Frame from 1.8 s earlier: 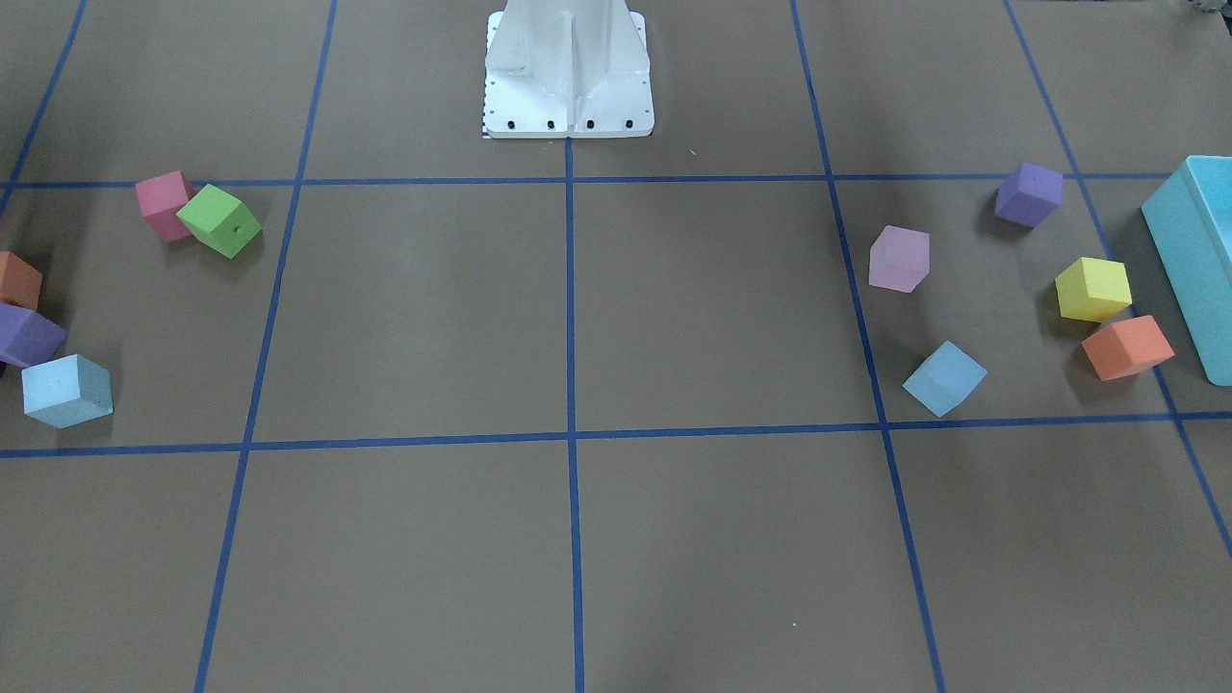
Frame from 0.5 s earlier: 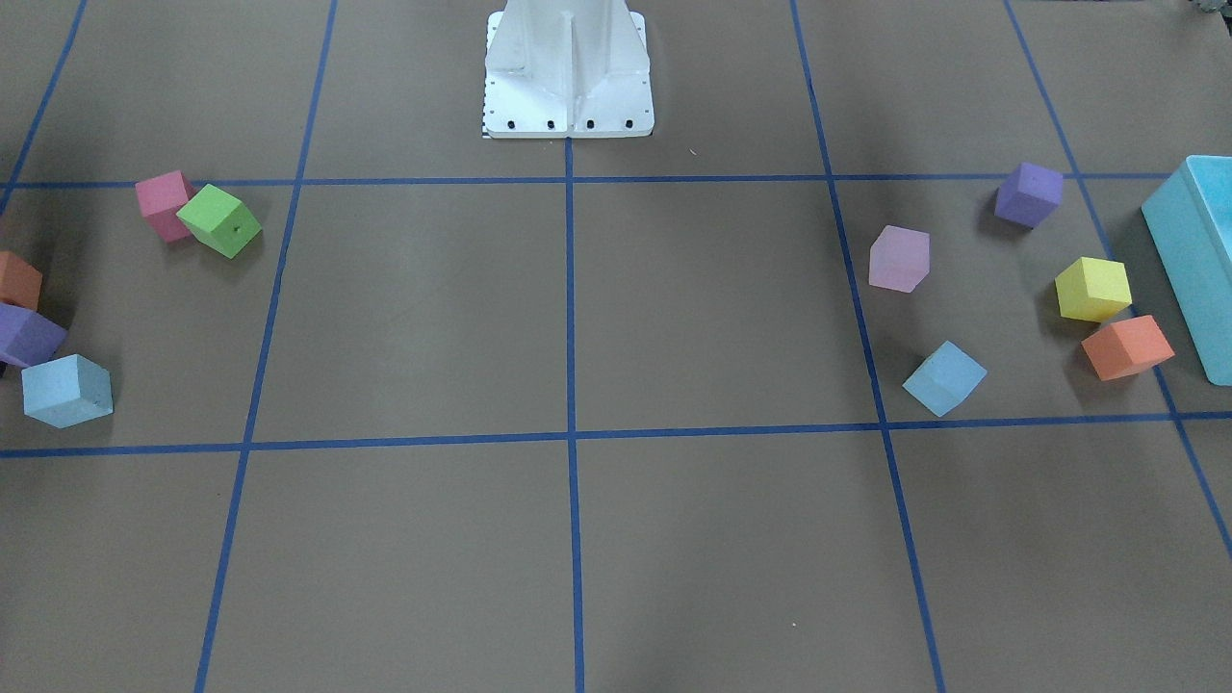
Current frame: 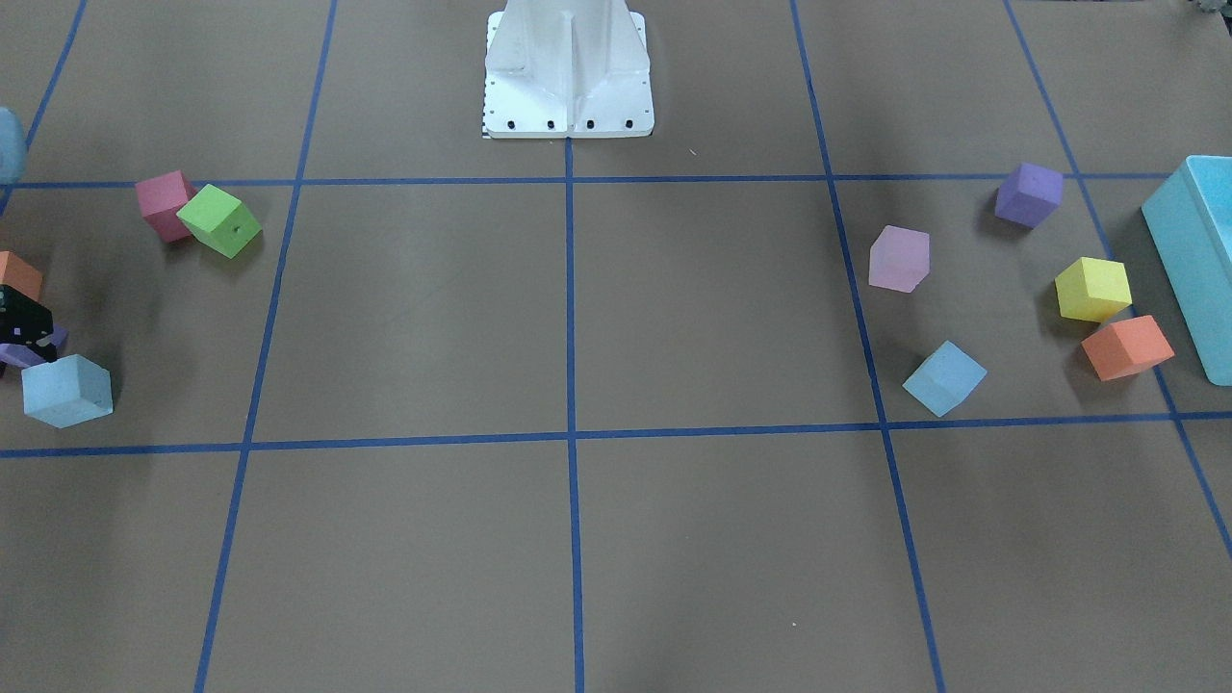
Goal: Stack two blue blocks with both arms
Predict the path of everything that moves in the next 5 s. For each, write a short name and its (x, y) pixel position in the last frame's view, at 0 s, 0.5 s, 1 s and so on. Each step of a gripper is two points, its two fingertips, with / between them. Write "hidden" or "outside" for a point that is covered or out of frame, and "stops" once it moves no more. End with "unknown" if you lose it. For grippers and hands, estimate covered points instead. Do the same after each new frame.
light blue block: (67, 391) (67, 391) (67, 391) (71, 391) (169, 395) (267, 399) (370, 397) (536, 330) (567, 304) stops
robot's right gripper: (79, 356)/outside (93, 379)/(16, 400) (119, 382)/(44, 402) (128, 384)/(55, 404) (127, 391)/(80, 405) (198, 415)/(152, 430) (406, 400)/(363, 406) (562, 334)/(521, 333) (596, 310)/(556, 309) (604, 310)/(552, 311) (614, 297)/(545, 304)

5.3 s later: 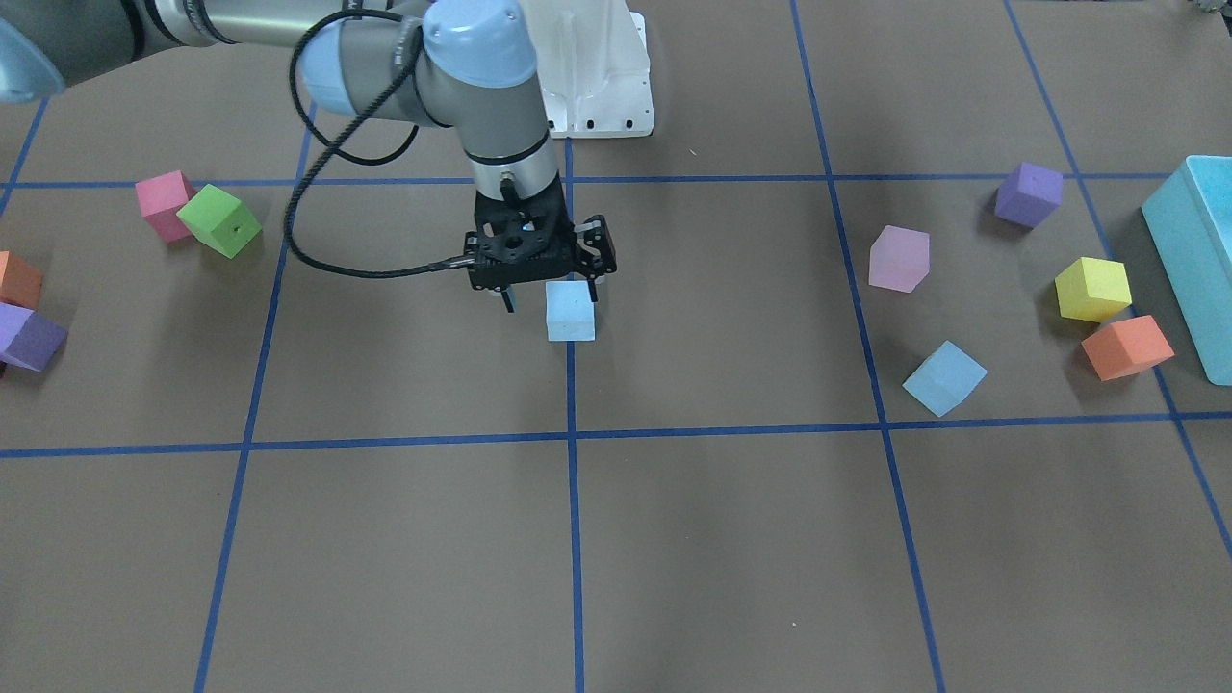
robot's left gripper: outside outside outside (1200, 334)/(1116, 287) (1065, 369)/(999, 320) (1024, 395)/(964, 347) (993, 388)/(936, 343) (982, 392)/(925, 348) (980, 397)/(924, 355) (976, 399)/(926, 362) (955, 394)/(917, 368)
robot's right gripper: (576, 306)/(501, 316) (343, 381)/(257, 393) (45, 377)/outside outside outside stops

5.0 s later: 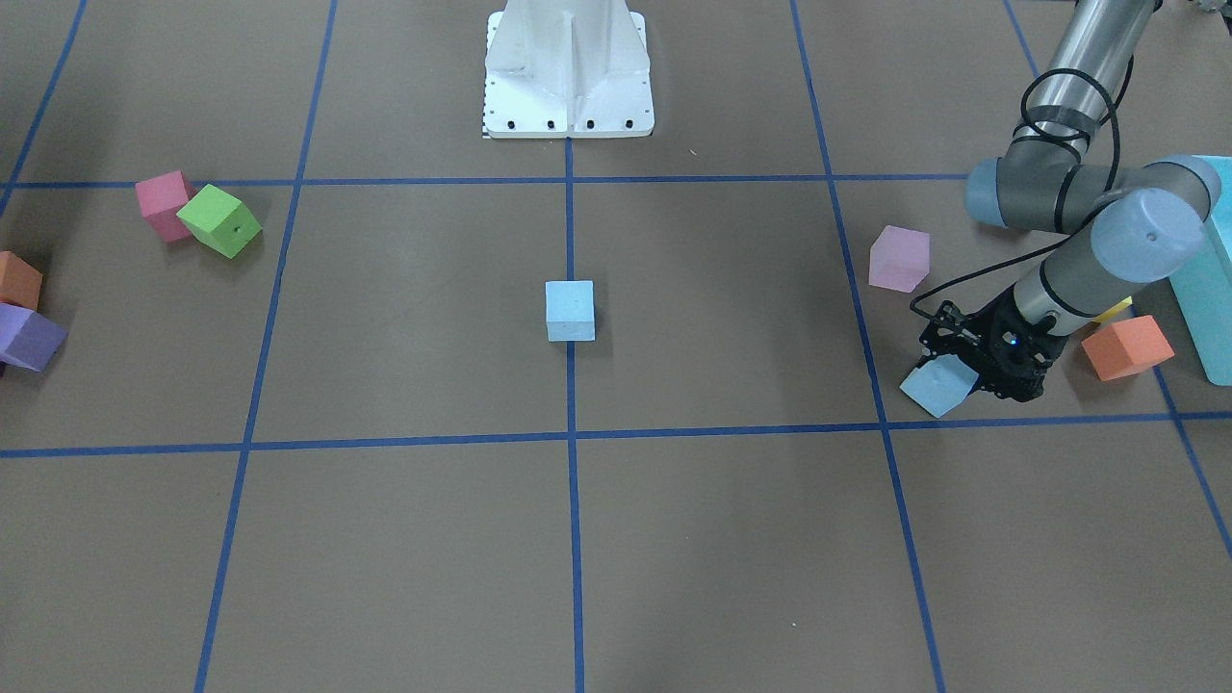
light blue block: (939, 381) (823, 378) (726, 344) (630, 309) (580, 291) stops
robot's left gripper: (956, 394)/(919, 368) (850, 387)/(811, 366) (713, 333)/(670, 324) (627, 283)/(584, 282) (597, 293)/(554, 295) (597, 294)/(554, 296) (601, 295)/(558, 297) (612, 286)/(545, 288) (616, 257)/(544, 249) (776, 276)/(699, 257) (1049, 313)/(968, 279)

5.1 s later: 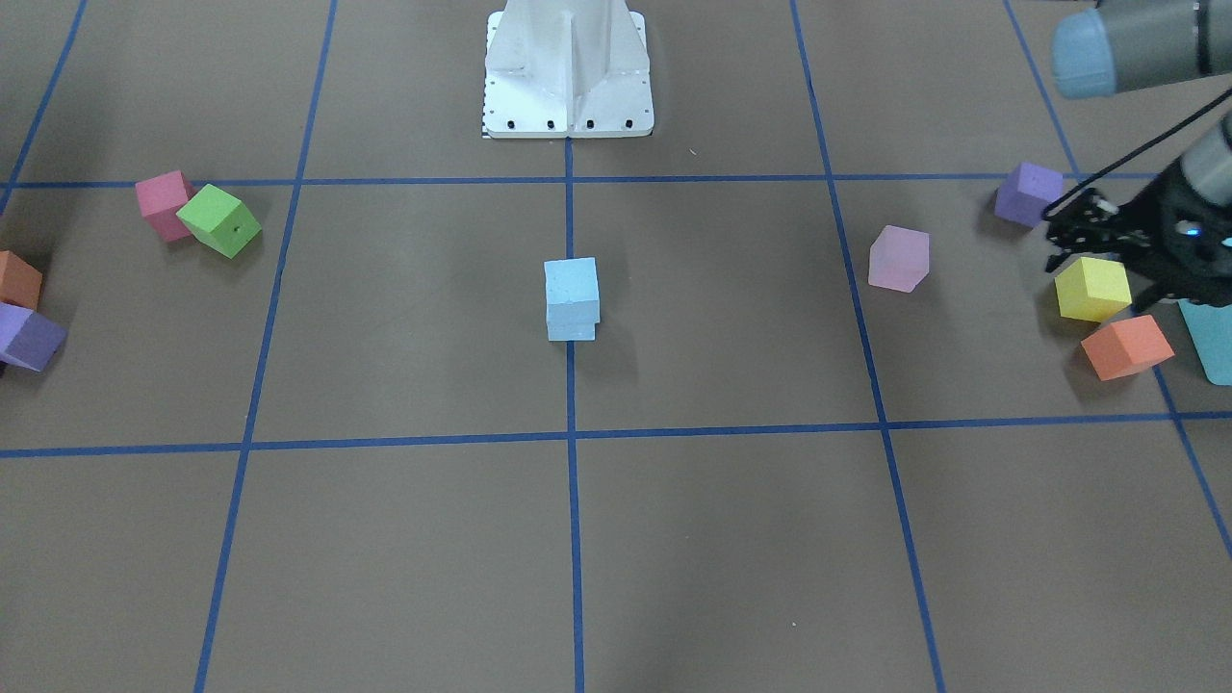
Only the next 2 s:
robot's left gripper: (1132, 308)/(1049, 271) outside outside stops

